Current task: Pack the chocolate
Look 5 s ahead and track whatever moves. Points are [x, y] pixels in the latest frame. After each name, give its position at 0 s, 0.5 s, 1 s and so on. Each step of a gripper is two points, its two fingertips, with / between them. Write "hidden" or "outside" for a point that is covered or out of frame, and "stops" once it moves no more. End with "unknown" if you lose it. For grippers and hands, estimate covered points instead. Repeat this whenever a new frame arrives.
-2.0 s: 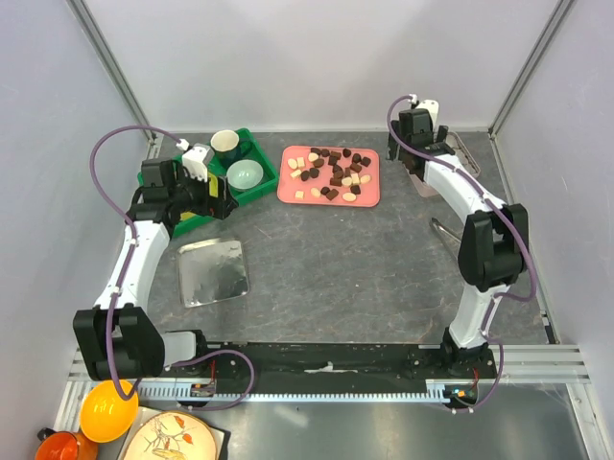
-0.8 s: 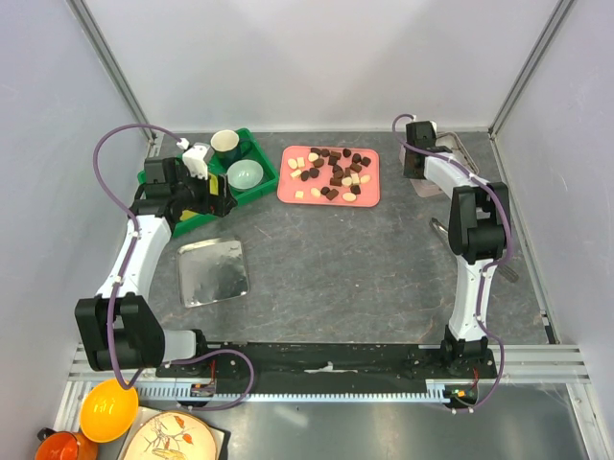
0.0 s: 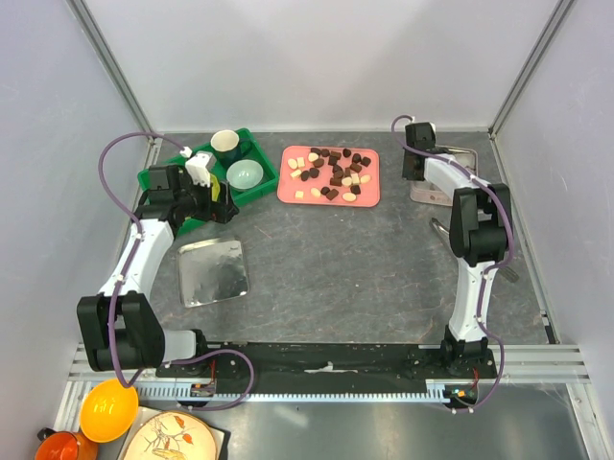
pink tin with paper cups: [444, 175] [419, 162] [393, 217] [360, 256] [337, 272] [330, 270] stops
pink tray of chocolates: [329, 176] [329, 176] [329, 176] [329, 176] [329, 176] [329, 176] [329, 176] [329, 176] [329, 176] [329, 176] [338, 188]
white chocolate square: [300, 162] [300, 162] [300, 162] [300, 162] [300, 162] [300, 162] [300, 162] [300, 162] [300, 162] [300, 162] [312, 171]
robot's left gripper: [211, 204]/[237, 210] [209, 204]/[236, 210] [211, 210]/[237, 216] [211, 211]/[237, 219] [211, 212]/[237, 220] [211, 213]/[238, 220] [212, 214]/[239, 221] [217, 211]/[242, 217] [222, 200]/[248, 208] [227, 194]/[254, 202] [235, 195]/[261, 205]
robot's right gripper: [414, 177]/[414, 177] [384, 171]/[384, 171] [361, 224]/[361, 224] [321, 279]/[321, 279] [291, 281]/[298, 280] [280, 262]/[300, 262] [370, 191]/[385, 197] [375, 188]/[387, 193] [377, 198]/[386, 202] [379, 200]/[382, 201] [388, 217]/[390, 217]

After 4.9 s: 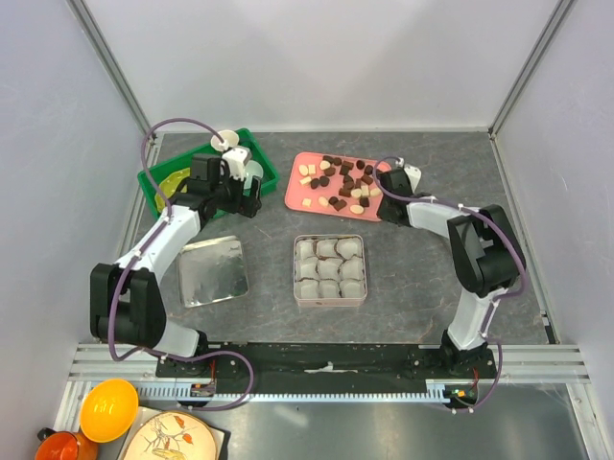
pink tin with paper cups: [330, 270] [330, 270] [329, 277] [329, 285] [328, 290] stops
pink tray of chocolates: [338, 187] [343, 200] [333, 210] [323, 220] [320, 226] stops
metal tongs: [470, 253] [470, 253] [470, 253] [470, 253] [470, 253] [470, 253] [470, 253] [464, 257] [454, 260] [448, 261] [446, 263]
white chocolate square: [312, 170] [317, 183] [304, 194] [292, 205] [287, 212] stops
robot's left gripper: [234, 195]/[260, 204] [256, 201]/[280, 215] [272, 204]/[295, 221] [272, 205]/[294, 223] [262, 210]/[285, 227] [241, 211]/[266, 226] stops
robot's right gripper: [387, 215]/[389, 216] [395, 231]/[396, 231] [390, 243]/[390, 243] [374, 248]/[375, 248] [379, 248]/[392, 248] [430, 233]/[445, 237] [438, 237]/[452, 240] [440, 244]/[450, 245] [439, 240]/[439, 240] [435, 239]/[442, 240] [434, 245]/[440, 246]

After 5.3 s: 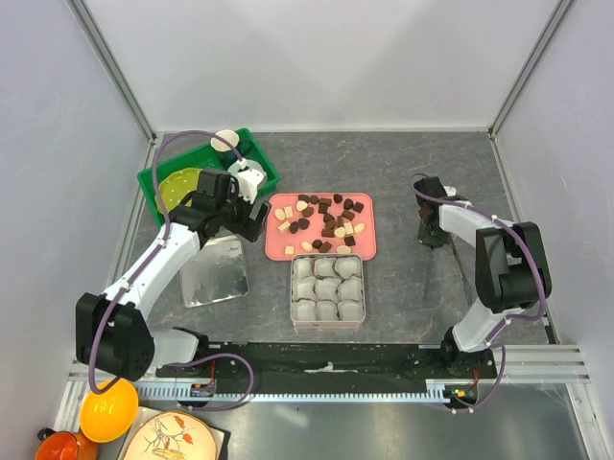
metal tongs: [444, 264] [407, 227] [358, 193] [325, 200] [308, 199] [301, 202] [298, 211] [293, 222] stops
robot's left gripper: [238, 212]/[263, 228] [243, 214]/[268, 231] [282, 213]/[291, 238] [296, 232]/[290, 256] [298, 241]/[295, 255] [295, 252]/[295, 252] [290, 255]/[290, 255] [275, 272]/[275, 272] stops
robot's right gripper: [432, 246]/[433, 246] [399, 197]/[399, 197] [346, 178]/[346, 178] [319, 183]/[319, 183] [299, 184]/[299, 184] [297, 189]/[297, 189] [307, 235]/[321, 209] [329, 243]/[339, 210] [321, 223]/[321, 189] [301, 224]/[298, 191] [290, 238]/[288, 207]

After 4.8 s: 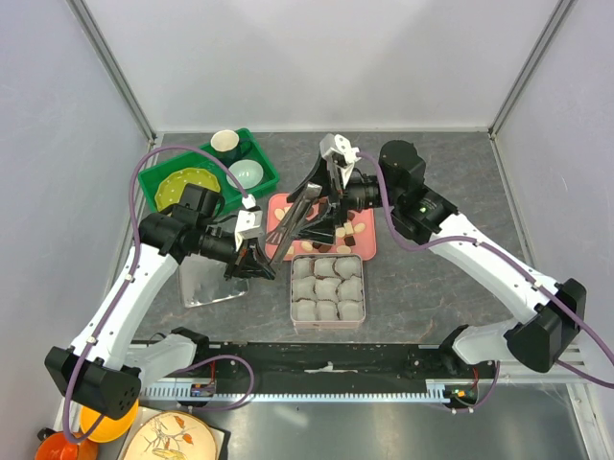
metal tongs: [292, 225] [292, 225] [292, 223] [291, 219] [291, 217] [303, 212] [306, 213] [307, 215] [307, 215] [307, 218] [305, 223]
robot's left gripper: [276, 276]/[276, 276] [276, 274]/[276, 274] [276, 274]/[276, 274] [277, 271]/[277, 271] [278, 265]/[278, 265] [272, 241]/[275, 253] [258, 234]/[267, 261] [273, 240]/[273, 267] [274, 261]/[274, 261] stops
robot's right gripper: [290, 235]/[287, 201] [284, 238]/[283, 210] [279, 240]/[279, 216] [273, 241]/[276, 221] [271, 236]/[272, 225] [280, 222]/[282, 214] [285, 221]/[287, 215] [284, 224]/[285, 218] [283, 224]/[283, 219] [287, 228]/[289, 215] [289, 222]/[292, 208]

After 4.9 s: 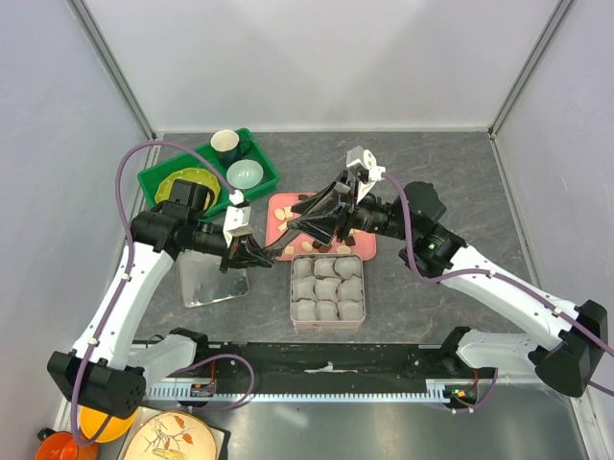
metal tongs: [305, 222] [303, 226] [301, 225] [305, 224] [318, 212] [309, 202] [307, 193] [303, 193] [299, 194] stops
robot's left gripper: [273, 264]/[273, 264] [271, 268]/[271, 268] [270, 271]/[270, 271] [270, 263]/[270, 273] [258, 211]/[269, 240] [233, 195]/[256, 212] [228, 207]/[248, 217] [230, 215]/[248, 224] stops
robot's right gripper: [289, 222]/[292, 207] [290, 231]/[291, 219] [291, 230]/[291, 225] [295, 229]/[296, 223] [311, 213]/[313, 208] [302, 201]/[306, 197] [301, 185]/[305, 182] [295, 187]/[300, 185] [292, 189]/[301, 185] stops

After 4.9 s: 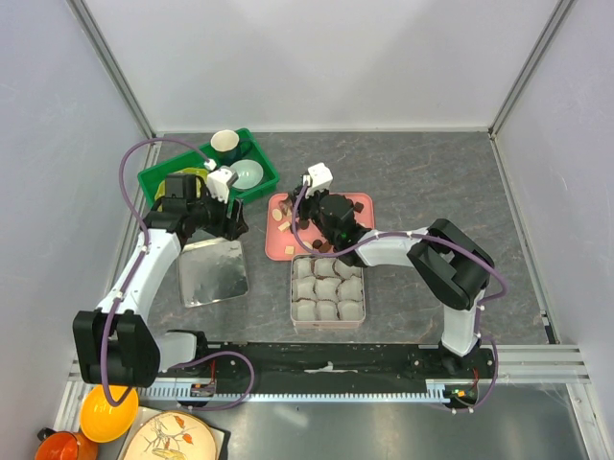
metal tongs: [296, 196] [305, 191] [317, 200] [319, 239] [319, 251] [319, 250] [318, 232] [299, 215] [286, 197] [280, 193] [279, 191]
white chocolate square: [288, 212] [296, 207] [297, 217] [302, 259] [306, 270] stops
robot's left gripper: [228, 219]/[247, 228] [228, 221]/[247, 230] [225, 225]/[245, 233] [225, 226]/[245, 235] [225, 229]/[245, 237] [226, 229]/[245, 238] [225, 232]/[245, 241] [224, 232]/[244, 241] stops
robot's right gripper: [290, 192]/[301, 187] [294, 190]/[300, 187] [307, 190]/[314, 186] [303, 248]/[308, 242] [306, 250]/[311, 244] [306, 248]/[314, 239] [305, 238]/[314, 230] [286, 213]/[292, 208] [276, 190]/[283, 184] [271, 192]/[283, 184] [273, 187]/[285, 180]

